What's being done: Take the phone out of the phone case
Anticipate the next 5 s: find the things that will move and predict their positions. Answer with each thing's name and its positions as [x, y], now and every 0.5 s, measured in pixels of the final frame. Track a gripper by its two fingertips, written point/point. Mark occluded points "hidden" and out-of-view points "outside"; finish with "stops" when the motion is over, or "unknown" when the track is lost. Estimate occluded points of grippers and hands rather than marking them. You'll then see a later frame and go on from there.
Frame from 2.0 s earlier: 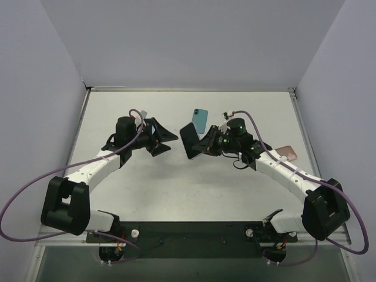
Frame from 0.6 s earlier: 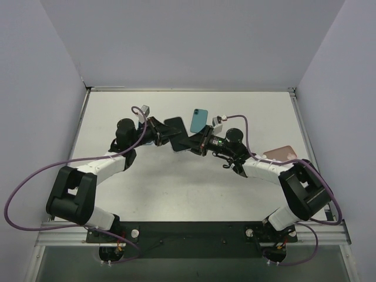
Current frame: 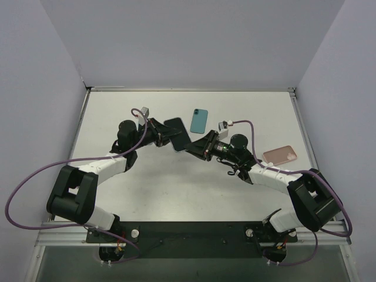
blue phone: [177, 135] [177, 133] [176, 132] [175, 122] [173, 105] [171, 90] [163, 72] [155, 60] [144, 66] [161, 85] [173, 92]
clear phone case: [177, 135] [177, 133] [176, 132] [175, 122] [173, 105] [171, 90] [163, 72] [155, 60] [144, 66] [161, 85] [173, 92]
robot's left gripper: [180, 132]/[181, 131] [180, 131]/[180, 130] [180, 130]/[180, 129] [180, 126]/[180, 125] [176, 100]/[176, 99] [173, 85]/[173, 84] [167, 64]/[166, 63] [157, 53]/[156, 53] [143, 58]/[141, 58] [162, 80]/[161, 79] [176, 87]/[175, 86]
robot's right gripper: [185, 146]/[185, 147] [186, 144]/[187, 148] [186, 141]/[186, 143] [187, 135]/[187, 137] [187, 108]/[186, 110] [188, 91]/[186, 94] [186, 69]/[182, 72] [181, 56]/[176, 59] [177, 82]/[177, 83] [202, 86]/[205, 93] [198, 104]/[207, 106]

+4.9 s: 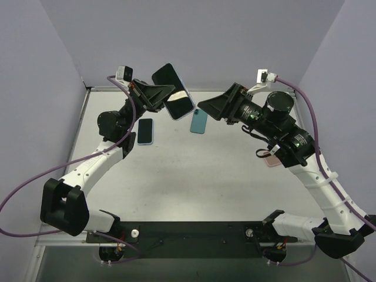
blue phone: [173, 92] [174, 92] [174, 93] [175, 94] [174, 94] [173, 93] [169, 89] [166, 85] [167, 86] [169, 85] [175, 88]
clear phone case: [173, 92] [174, 92] [174, 93] [175, 94] [174, 94] [173, 93] [169, 89] [166, 85] [167, 86] [169, 85] [175, 88]
robot's left gripper: [176, 86]/[175, 86] [177, 87]/[175, 87] [177, 88]/[176, 88] [177, 89]/[176, 88] [177, 89]/[176, 89] [177, 88]/[176, 88] [173, 85]/[172, 84] [169, 80]/[168, 80] [171, 82]/[170, 81] [173, 82]/[172, 81] [174, 79]/[173, 78]
robot's right gripper: [200, 103]/[208, 105] [198, 104]/[208, 106] [199, 105]/[208, 106] [196, 112]/[206, 114] [200, 107]/[209, 107] [196, 107]/[206, 108] [191, 103]/[201, 104] [188, 98]/[196, 101] [188, 99]/[197, 103] [178, 101]/[184, 104] [175, 96]/[175, 97]

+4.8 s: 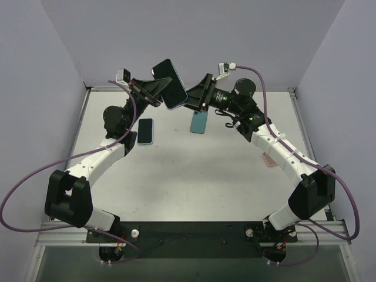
blue phone: [169, 84] [186, 96] [203, 109] [223, 131] [213, 149] [203, 152] [199, 152] [198, 151] [196, 151] [195, 152] [193, 153]
clear phone case: [169, 84] [186, 96] [203, 109] [224, 131] [213, 149] [204, 152] [200, 152] [198, 151] [197, 151] [195, 152] [194, 153]
robot's left gripper: [174, 80]/[173, 79] [177, 83]/[176, 82] [201, 123]/[197, 113] [199, 139]/[204, 131] [199, 157]/[208, 150] [196, 163]/[205, 157] [194, 163]/[203, 159] [192, 161]/[201, 156] [192, 161]/[200, 156] [190, 161]/[198, 156] [182, 150]/[189, 144]
robot's right gripper: [175, 97]/[176, 101] [178, 98]/[179, 99] [205, 119]/[206, 120] [227, 138]/[229, 139] [214, 160]/[216, 160] [206, 165]/[208, 164] [203, 163]/[205, 163] [201, 162]/[203, 162] [201, 162]/[203, 162] [199, 162]/[201, 162] [197, 164]/[199, 163]

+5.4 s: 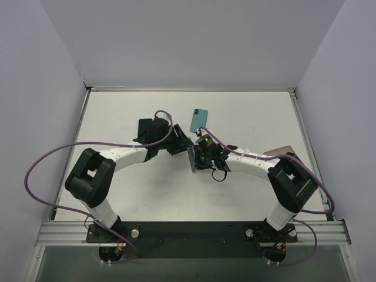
robot's left gripper: [186, 149]/[193, 144] [186, 152]/[193, 148] [187, 156]/[194, 153] [187, 156]/[195, 153] [187, 155]/[193, 154] [188, 155]/[192, 154] stops

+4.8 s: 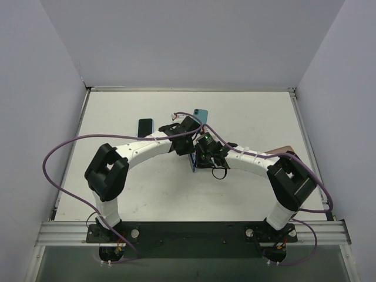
blue phone: [192, 155] [193, 157] [193, 159] [191, 161] stops
clear phone case: [192, 155] [193, 157] [194, 159] [192, 161] stops
robot's left gripper: [186, 155]/[190, 154] [188, 154]/[190, 154] [188, 157]/[190, 156] [186, 158]/[188, 157] [185, 158]/[187, 157] [183, 160]/[185, 160] stops

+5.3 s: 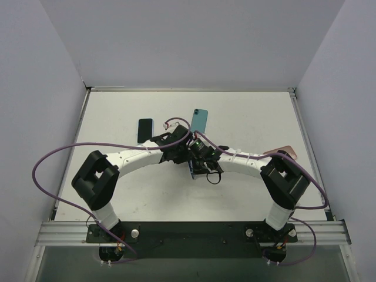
blue phone: [190, 162] [185, 164] [169, 167] [174, 153] [179, 135] [182, 125] stops
clear phone case: [192, 162] [193, 161] [200, 157] [220, 149] [241, 142] [254, 137] stops
robot's left gripper: [186, 161]/[187, 161] [184, 160]/[185, 159] [166, 164]/[167, 163] [172, 147]/[174, 146] [175, 129]/[176, 128] [175, 126]/[183, 122] [154, 126]/[170, 122] [135, 135]/[151, 133] [135, 138]/[152, 136] stops
robot's right gripper: [195, 171]/[197, 171] [194, 170]/[196, 170] [204, 170]/[206, 170] [234, 137]/[235, 139] [247, 132]/[260, 147] [249, 136]/[264, 150] [244, 140]/[260, 153] [239, 143]/[256, 155] [239, 143]/[256, 155] [237, 144]/[254, 156] [236, 144]/[253, 155]

